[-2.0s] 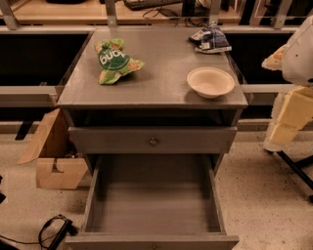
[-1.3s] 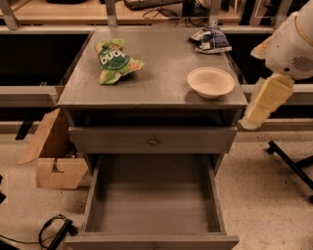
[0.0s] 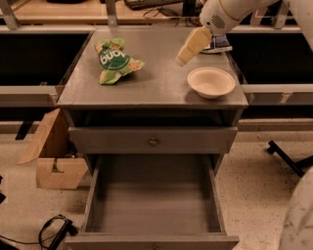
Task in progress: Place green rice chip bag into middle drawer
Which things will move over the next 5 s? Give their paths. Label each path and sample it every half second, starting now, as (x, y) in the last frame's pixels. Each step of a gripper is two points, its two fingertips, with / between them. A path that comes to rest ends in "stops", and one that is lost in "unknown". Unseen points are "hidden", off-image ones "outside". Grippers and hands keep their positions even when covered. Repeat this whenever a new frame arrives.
green rice chip bag: (115, 62) (115, 62) (115, 62) (115, 62) (115, 62) (115, 62) (115, 62) (117, 59) (124, 52) (134, 46) (153, 42)
robot gripper: (179, 62)/(200, 19) (169, 61)/(191, 21) (148, 58)/(171, 23) (124, 56)/(148, 26) (113, 63)/(135, 34) (107, 71)/(126, 45) (108, 76)/(121, 58) (111, 73)/(118, 64) (118, 65)/(124, 57) (128, 59)/(134, 52) (146, 56)/(153, 48)

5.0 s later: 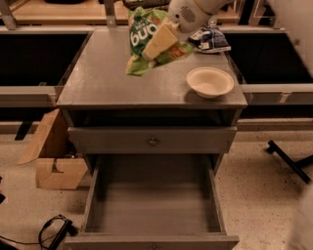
green rice chip bag: (153, 42) (173, 90) (173, 115) (162, 129) (143, 153) (121, 181) (112, 197) (120, 211) (122, 216) (123, 218) (127, 221)
robot gripper: (146, 56)/(153, 48) (167, 103)/(173, 93) (166, 128)/(172, 118) (155, 142)/(161, 132) (137, 164)/(143, 155) (115, 189)/(121, 181) (107, 203)/(112, 196) (113, 214)/(118, 208) (115, 219)/(120, 212) (115, 220)/(124, 213) (113, 219)/(136, 213)

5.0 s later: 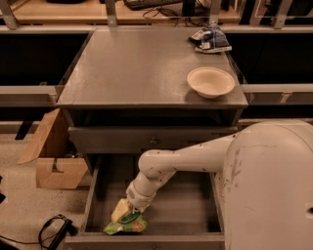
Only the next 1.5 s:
green rice chip bag: (127, 221) (121, 216) stops
robot gripper: (113, 219)/(136, 213) (105, 221)/(144, 208) (107, 220)/(146, 206) (110, 219)/(148, 204)

